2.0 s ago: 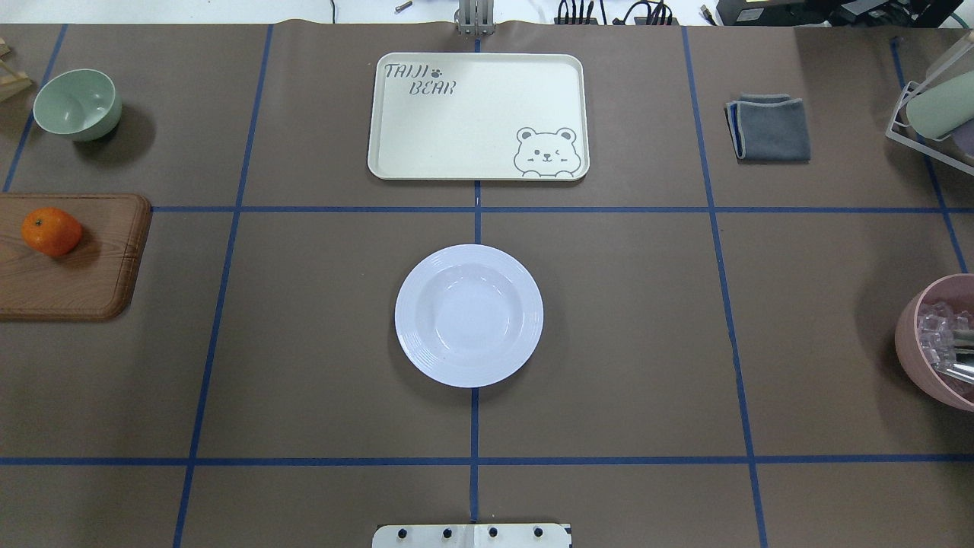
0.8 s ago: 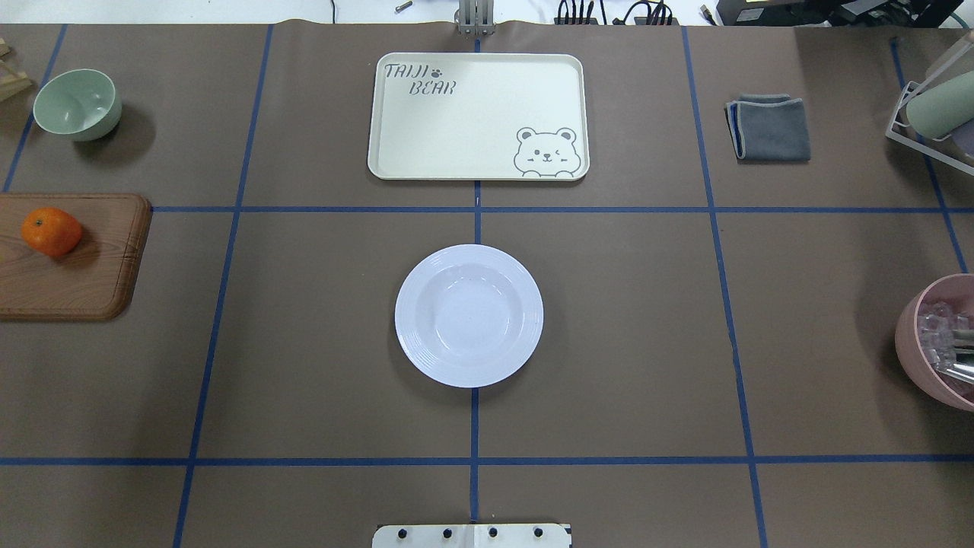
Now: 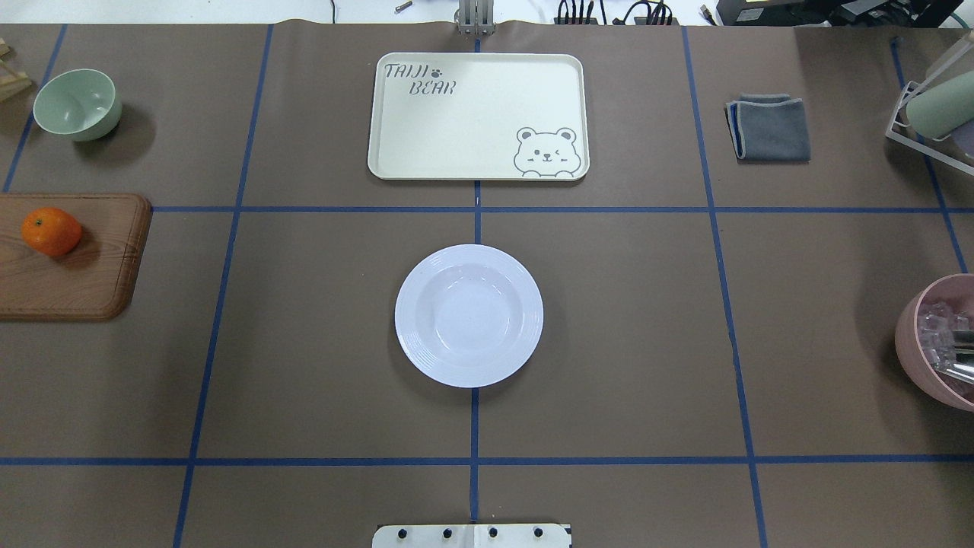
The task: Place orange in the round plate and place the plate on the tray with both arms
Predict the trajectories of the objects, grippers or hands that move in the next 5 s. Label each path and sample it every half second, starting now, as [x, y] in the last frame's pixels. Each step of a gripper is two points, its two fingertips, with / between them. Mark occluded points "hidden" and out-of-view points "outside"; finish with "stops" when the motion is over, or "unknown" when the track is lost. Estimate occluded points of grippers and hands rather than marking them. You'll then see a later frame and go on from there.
orange: [52, 231] [52, 231] [52, 231] [52, 231] [56, 230] [90, 225] [220, 216] [346, 244] [430, 288] [453, 305] [475, 319]
robot's left gripper: outside outside outside/[32, 226] [12, 226]/[60, 242] [29, 224]/[72, 238] [56, 214]/[91, 226] [183, 193]/[220, 197] [338, 244]/[377, 245] [416, 281]/[458, 279] [426, 296]/[468, 295] [451, 315]/[493, 315]
robot's right gripper: outside outside outside outside outside outside outside outside [967, 186]/outside [955, 187]/outside [884, 184]/[940, 190]

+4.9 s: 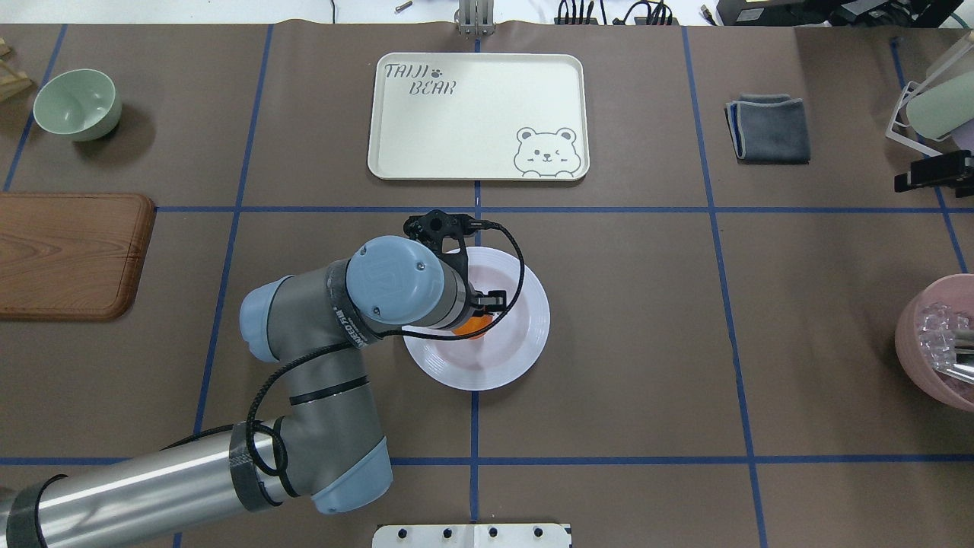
orange: [473, 320] [486, 317] [489, 309] [489, 309] [489, 309] [489, 309] [489, 309] [489, 309] [484, 306] [479, 304] [471, 295]
white round plate: [475, 318] [475, 318] [475, 318] [475, 318] [475, 318] [475, 318] [475, 318] [473, 318] [468, 315] [464, 312] [458, 303]
robot's left gripper: [446, 314]/[488, 314] [458, 315]/[504, 313] [402, 258]/[462, 261] [129, 121]/[183, 148] outside outside outside outside stops
robot's right gripper: [896, 185]/[953, 190] [783, 186]/[838, 199] [684, 207]/[736, 226] [609, 257]/[658, 284] [549, 304]/[590, 338] [516, 327]/[557, 359] [513, 344]/[543, 365] [508, 344]/[534, 362] [510, 347]/[526, 359] [505, 347]/[523, 359] [506, 346]/[517, 354]

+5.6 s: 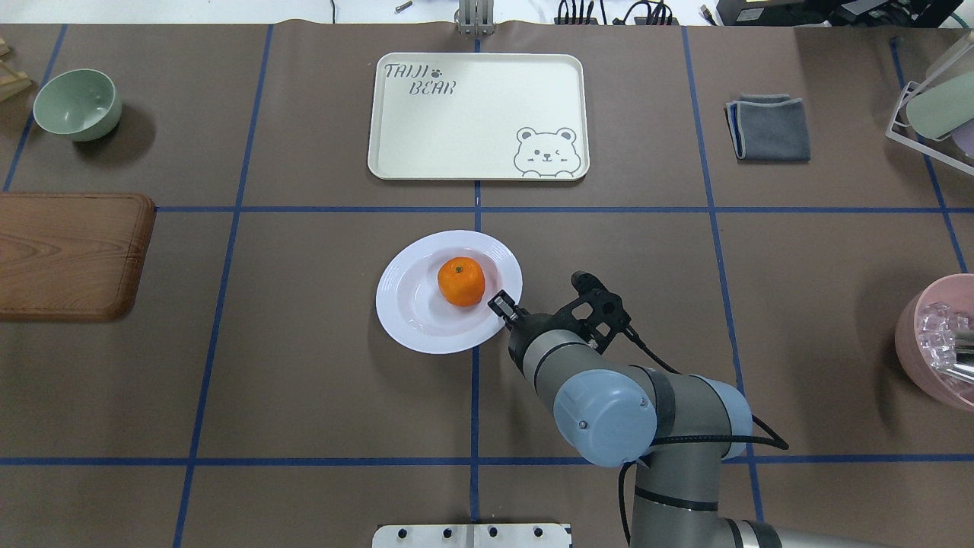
orange: [461, 282] [453, 259] [447, 236] [449, 206] [471, 155] [465, 97] [455, 63] [451, 64] [445, 82] [452, 105] [460, 113]
white round plate: [449, 292] [457, 272] [462, 251] [465, 222] [483, 167] [470, 108] [470, 80] [461, 80] [454, 89] [456, 99] [458, 99]
robot's right gripper: [506, 308]/[510, 313] [512, 270]/[514, 273] [520, 242]/[522, 245] [522, 216]/[523, 219] [543, 159]/[544, 162] [524, 94]/[525, 97] [504, 58]/[505, 61] [499, 66]/[500, 69] [498, 71]/[505, 86] [503, 62]/[536, 110] [594, 62]/[646, 89]

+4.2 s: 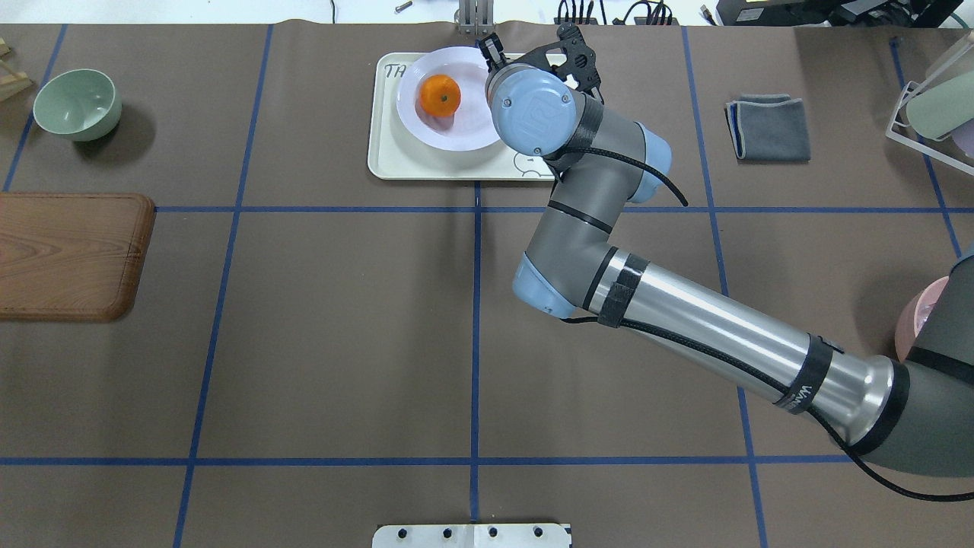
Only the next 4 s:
orange: [440, 96] [461, 112] [456, 112] [446, 110] stops
robot's right gripper: [496, 64]/[514, 98] [532, 64]/[574, 105] [668, 58]/[726, 74] [874, 86]/[938, 79] outside outside outside outside outside

